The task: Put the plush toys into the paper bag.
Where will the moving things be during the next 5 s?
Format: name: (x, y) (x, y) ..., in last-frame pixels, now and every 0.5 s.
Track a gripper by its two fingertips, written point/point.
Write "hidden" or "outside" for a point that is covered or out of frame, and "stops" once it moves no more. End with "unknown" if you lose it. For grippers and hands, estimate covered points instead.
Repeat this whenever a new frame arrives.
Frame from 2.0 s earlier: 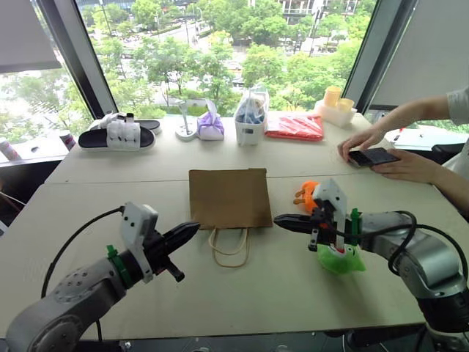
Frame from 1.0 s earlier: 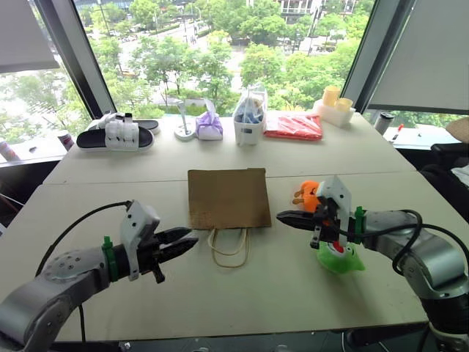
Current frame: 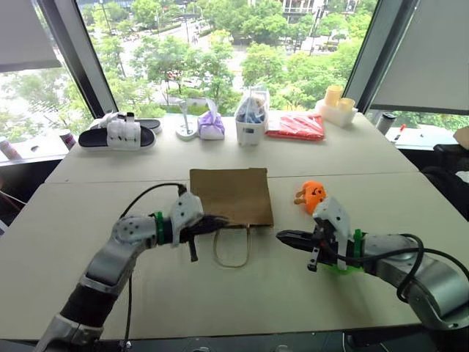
brown paper bag: (231, 199) (230, 199) (226, 195) (215, 199) (218, 199) (219, 199) (217, 200) (219, 201) (219, 202) (219, 204) (221, 208)
green plush toy: (341, 256) (332, 248) (332, 248) (332, 248) (332, 248) (335, 245) (318, 231) (282, 214) (250, 214) (218, 213) (222, 213)
left gripper: (228, 219)/(229, 222) (235, 189)/(237, 191) (222, 118)/(223, 120) (219, 136)/(221, 138) (225, 152)/(225, 154) (225, 157)/(226, 159) (223, 159)/(224, 161) (224, 157)/(225, 160) (226, 156)/(227, 158) (228, 154)/(229, 156) (241, 150)/(243, 152)
right gripper: (276, 236)/(277, 234) (234, 223)/(236, 221) (224, 224)/(226, 221) (231, 222)/(233, 220) (276, 237)/(296, 220) (314, 254)/(335, 235) (306, 236)/(317, 225) (276, 217)/(285, 207) (249, 214)/(258, 203) (223, 210)/(232, 198) (284, 202)/(309, 187)

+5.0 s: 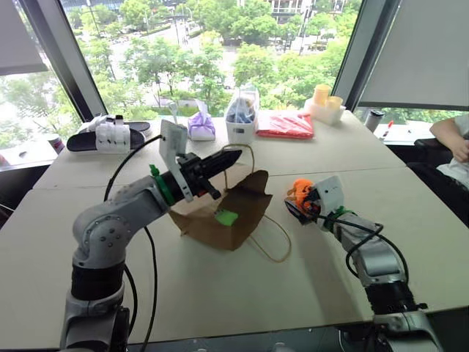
brown paper bag: (221, 208) (222, 208) (220, 208) (213, 210) (212, 210) (215, 208) (217, 209) (217, 210) (219, 208) (228, 202) (241, 199)
green plush toy: (222, 213) (224, 214) (222, 215) (214, 216) (215, 216) (220, 216) (223, 216) (224, 217) (227, 215) (232, 206) (241, 202)
orange plush toy: (304, 196) (296, 195) (282, 198) (252, 212) (251, 208) hidden (234, 207) (234, 208) (237, 205) (240, 193) (247, 186)
left gripper: (241, 150)/(243, 152) (239, 156)/(240, 158) (235, 159)/(236, 161) (235, 155)/(237, 157) (235, 152)/(236, 154) (236, 155)/(237, 158) (234, 160)/(234, 163) (236, 160)/(237, 162) (235, 156)/(236, 158) (229, 151)/(231, 153) (222, 153)/(224, 154)
right gripper: (284, 202)/(309, 187) (281, 195)/(296, 187) (273, 196)/(284, 190) (246, 208)/(255, 201) (245, 204)/(255, 197) (222, 208)/(229, 199) (248, 217)/(265, 196) (264, 232)/(284, 213) (274, 218)/(279, 213) (276, 182)/(279, 180) (276, 155)/(278, 153)

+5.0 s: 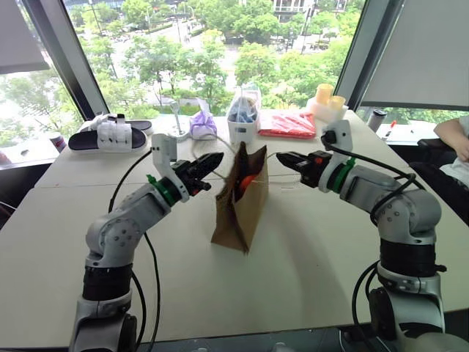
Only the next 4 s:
brown paper bag: (241, 199) (237, 197) (234, 197) (234, 197) (234, 197) (236, 197) (245, 203) (257, 210) (264, 216)
orange plush toy: (247, 186) (245, 185) (244, 184) (242, 183) (237, 183) (237, 182) hidden hidden hidden
left gripper: (222, 153)/(224, 154) (200, 169)/(213, 175) (190, 183)/(210, 192) (196, 202)/(213, 215) (218, 214)/(239, 232) (229, 208)/(242, 213) (233, 206)/(237, 209) stops
right gripper: (276, 155)/(278, 153) (297, 137)/(313, 136) (300, 149)/(322, 149) (262, 186)/(274, 182) (250, 193)/(252, 191) (251, 195)/(252, 193) (285, 196)/(287, 194) (328, 197)/(331, 195) (346, 197)/(348, 195)

